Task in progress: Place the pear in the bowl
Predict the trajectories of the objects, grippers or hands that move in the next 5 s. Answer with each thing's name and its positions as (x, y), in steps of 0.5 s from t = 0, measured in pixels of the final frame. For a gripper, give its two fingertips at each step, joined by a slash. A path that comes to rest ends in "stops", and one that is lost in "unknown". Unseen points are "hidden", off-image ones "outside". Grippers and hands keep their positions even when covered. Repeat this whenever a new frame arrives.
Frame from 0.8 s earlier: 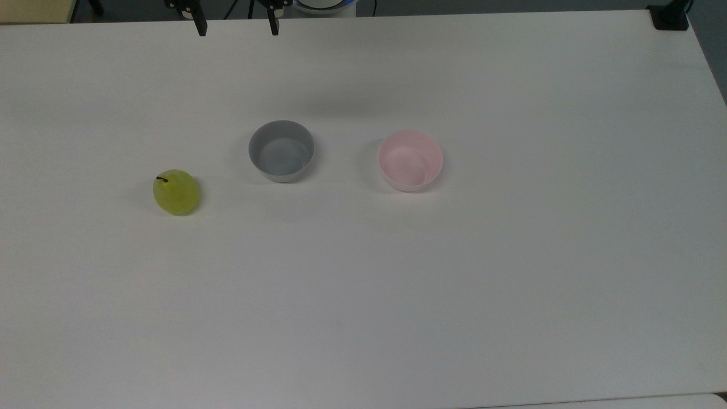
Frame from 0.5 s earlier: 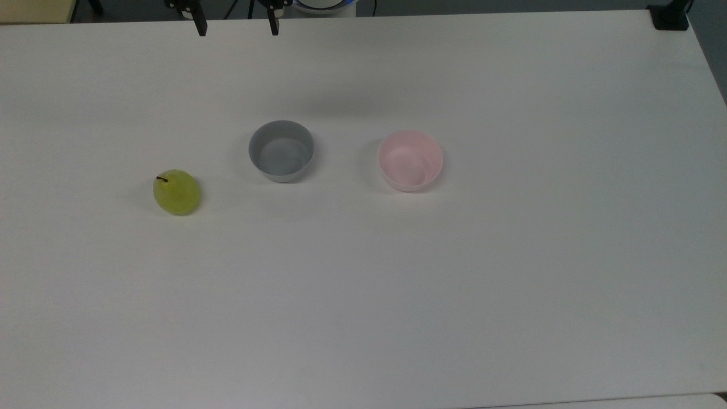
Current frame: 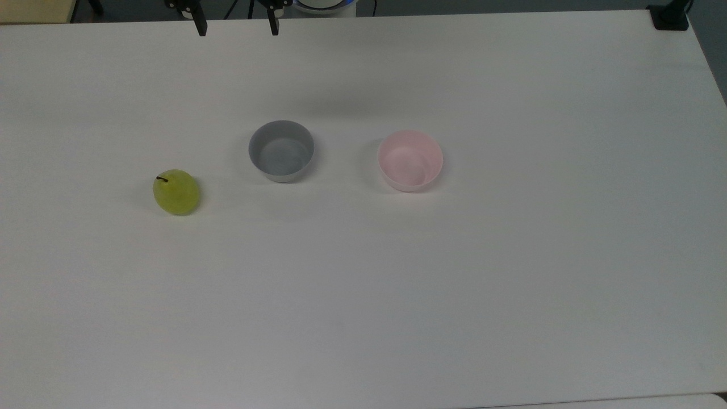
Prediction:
green pear: (176, 192) (176, 192) (176, 192) (176, 192) (176, 192) (176, 192) (175, 193) (175, 193) (170, 171) (175, 106) (227, 63)
gripper: (208, 33)/(274, 36) (204, 34)/(271, 35) (165, 50)/(232, 45) (121, 100)/(186, 94) (133, 157)/(190, 157) (146, 183)/(199, 182) (157, 193)/(197, 193) (158, 193)/(195, 193) (150, 174)/(190, 174) (149, 111)/(194, 109) (197, 62)/(246, 60)

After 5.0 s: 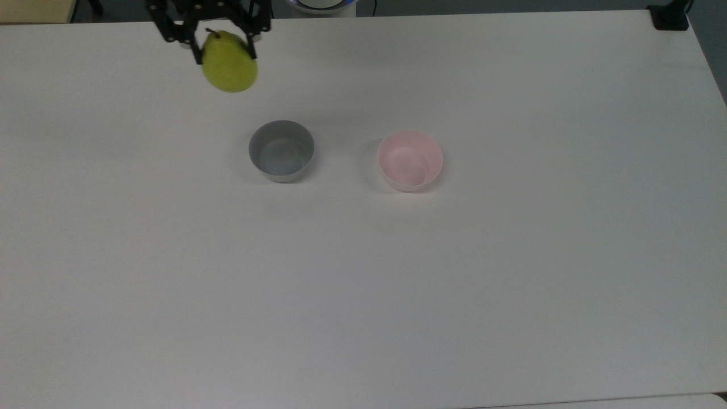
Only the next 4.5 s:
green pear: (229, 61) (329, 67) (377, 100) (398, 131) (411, 153) (407, 156) stops
gripper: (201, 62)/(250, 60) (310, 75)/(357, 68) (367, 117)/(409, 107) (401, 161)/(440, 154) (407, 178)/(445, 172) (398, 180)/(448, 175) (362, 144)/(420, 142) (268, 68)/(330, 74) (208, 22)/(271, 27) (200, 30)/(264, 34)

